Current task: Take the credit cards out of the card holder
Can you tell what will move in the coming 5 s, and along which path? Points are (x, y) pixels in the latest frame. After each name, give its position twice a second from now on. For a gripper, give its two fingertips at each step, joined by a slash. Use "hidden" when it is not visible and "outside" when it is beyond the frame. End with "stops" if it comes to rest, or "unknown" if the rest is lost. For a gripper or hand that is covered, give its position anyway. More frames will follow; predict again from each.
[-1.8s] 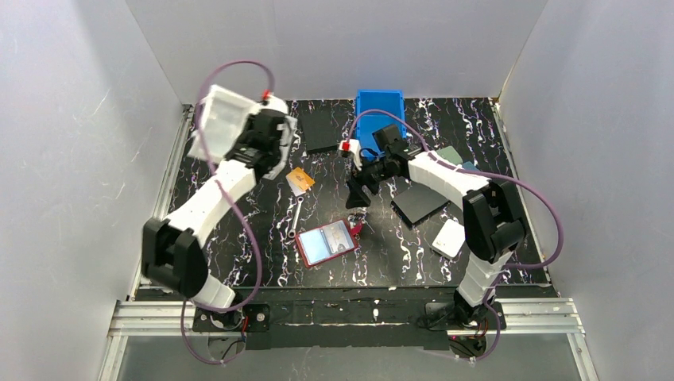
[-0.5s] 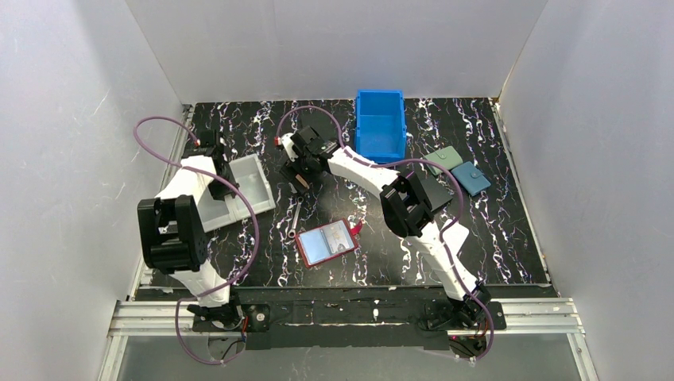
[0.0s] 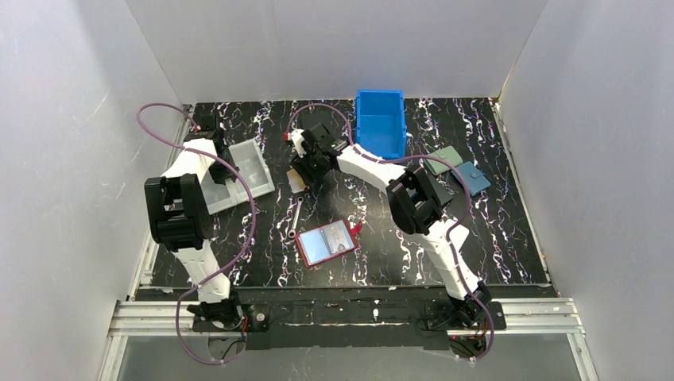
robot's left gripper: (226, 183)/(232, 181) (225, 184)/(236, 180) (219, 188)/(246, 174) (261, 212)/(274, 196) (279, 211)/(291, 195) (285, 194)/(298, 183) (287, 179)/(300, 173) (285, 177)/(300, 173) (285, 178)/(300, 175) (283, 179)/(300, 175) (279, 181)/(299, 177)
robot's right gripper: (307, 184)/(317, 173) (306, 186)/(319, 174) (300, 188)/(313, 175) (308, 191)/(315, 182) (311, 196)/(317, 187) (318, 193)/(322, 185) (312, 179)/(313, 178) stops

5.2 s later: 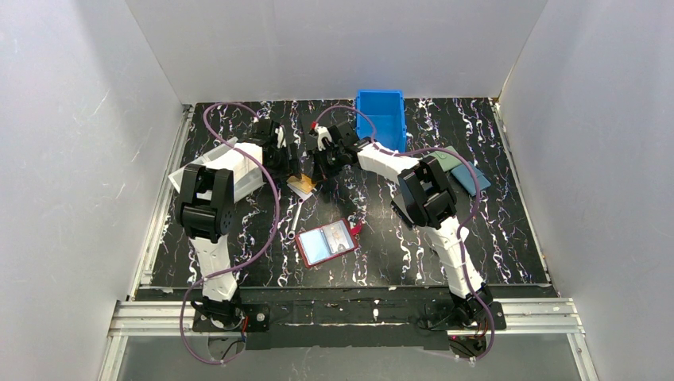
orange credit card: (302, 183) (302, 183) (302, 182) (304, 178) (307, 173) (307, 172) (305, 172) (289, 157) (238, 160) (240, 164) (243, 176)
robot's left gripper: (280, 181)/(299, 177) (284, 183)/(300, 176) (288, 181)/(299, 173) (294, 179)/(302, 171) (297, 178)/(304, 170) (301, 171)/(304, 166) (307, 178)/(310, 174) (305, 178)/(306, 178) (263, 163)/(264, 163) (228, 172)/(229, 172) (233, 174)/(234, 174)
robot's right gripper: (314, 181)/(314, 181) (314, 181)/(314, 181) (315, 181)/(315, 181) (314, 181)/(314, 181) (315, 180)/(315, 180) (316, 180)/(316, 180) (316, 180)/(316, 180) (316, 182)/(318, 181) (324, 184)/(327, 181) (329, 198)/(332, 194) (333, 198)/(336, 194)

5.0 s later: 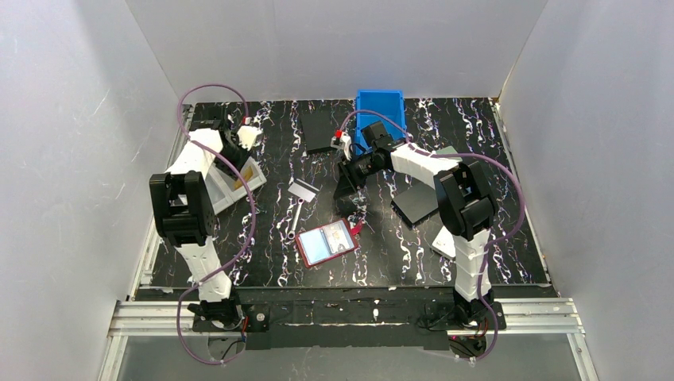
robot's left gripper: (232, 177)/(236, 179) (216, 154)/(230, 159) (268, 180)/(287, 176) (275, 214)/(292, 207) (273, 227)/(289, 219) (272, 232)/(289, 223) (277, 235)/(292, 224) (279, 236)/(291, 227) (280, 231)/(291, 224) (277, 220)/(287, 215) (291, 230)/(295, 228)
robot's right gripper: (333, 197)/(336, 194) (335, 196)/(337, 193) (324, 202)/(328, 196) (302, 197)/(308, 188) (305, 199)/(313, 181) (302, 205)/(311, 187) (300, 208)/(312, 191) (302, 209)/(310, 196) (317, 204)/(323, 192) (330, 225)/(332, 210) (325, 278)/(316, 264)

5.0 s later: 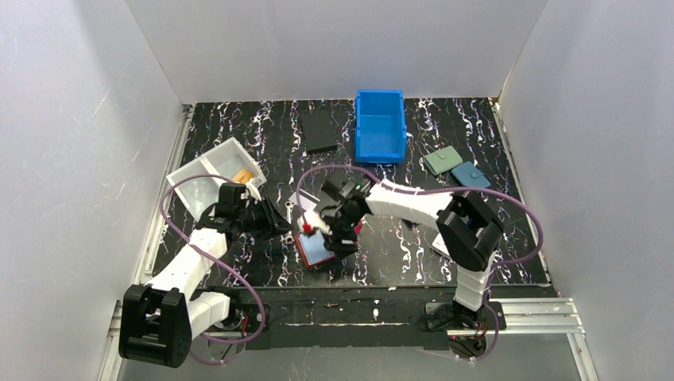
silver card with black stripe: (304, 200) (304, 200) (306, 199) (306, 199) (306, 200) (304, 203) (307, 209) (311, 237) (307, 244) (307, 244) (304, 249)
red card holder: (326, 243) (327, 243) (327, 244) (350, 232) (362, 225) stops
robot's left gripper: (288, 229)/(292, 227) (296, 230)/(299, 228) (284, 229)/(287, 227) (279, 227)/(283, 224) (279, 218)/(284, 215) (268, 223)/(284, 211) (279, 239)/(290, 224) (292, 254)/(302, 239) (296, 269)/(305, 256) (290, 269)/(301, 258) (295, 259)/(308, 248)
robot's right gripper: (336, 261)/(329, 246) (310, 270)/(302, 256) (292, 265)/(290, 260) (324, 240)/(323, 234) (309, 217)/(314, 201) (298, 204)/(308, 188) (307, 210)/(311, 203) (316, 246)/(318, 236) (318, 243)/(321, 232) (304, 230)/(309, 221) (308, 242)/(314, 237)

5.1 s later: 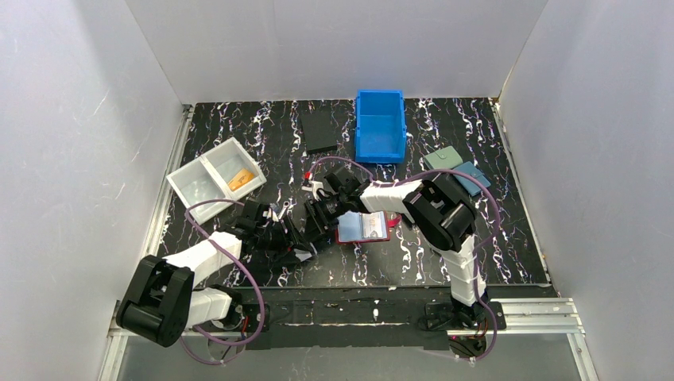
robot's left gripper: (300, 259)/(311, 248) (288, 257)/(303, 248) (298, 254)/(309, 241) (298, 252)/(308, 239) (294, 252)/(302, 237) (288, 248)/(294, 237) (287, 242)/(293, 232) (285, 249)/(294, 238) (295, 247)/(303, 238) (300, 247)/(308, 237) (286, 250)/(298, 243)

